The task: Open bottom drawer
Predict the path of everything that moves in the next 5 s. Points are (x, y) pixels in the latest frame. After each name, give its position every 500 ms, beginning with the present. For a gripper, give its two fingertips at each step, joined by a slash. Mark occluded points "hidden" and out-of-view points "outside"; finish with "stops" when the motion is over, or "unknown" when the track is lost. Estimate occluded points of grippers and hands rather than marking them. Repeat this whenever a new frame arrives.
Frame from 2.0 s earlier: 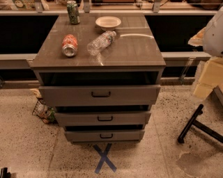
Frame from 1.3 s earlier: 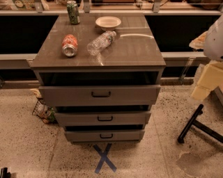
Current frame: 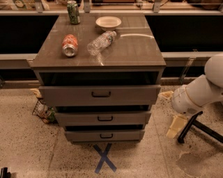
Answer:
robot gripper: (159, 95)/(169, 137) (147, 103)/(159, 143) (142, 108)/(152, 146) (138, 111)/(145, 147) (130, 118)/(135, 149) (127, 124)/(132, 153) (124, 128)/(130, 156) (122, 130)/(131, 158) (124, 131)/(131, 159) (126, 131)/(130, 158) (128, 129)/(130, 156)

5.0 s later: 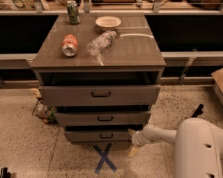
grey drawer with black handle: (105, 134) (105, 134) (105, 134) (105, 134) (105, 136) (105, 140) (105, 146) stops
robot gripper: (128, 129)/(130, 156) (127, 128)/(128, 154) (126, 127)/(127, 152) (125, 127)/(125, 149) (124, 131)/(124, 146) (123, 138)/(123, 146) (124, 148)/(125, 150) (122, 148)/(122, 150) (120, 149)/(120, 151) (118, 149)/(118, 151) (118, 152)/(119, 154)

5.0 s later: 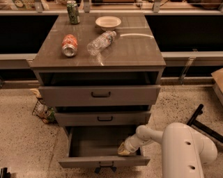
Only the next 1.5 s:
grey drawer with black handle: (105, 148) (105, 150) (105, 152) (105, 152)
robot gripper: (118, 152)/(119, 154) (118, 156)/(119, 158) (118, 160)/(119, 162) (120, 157)/(121, 159)

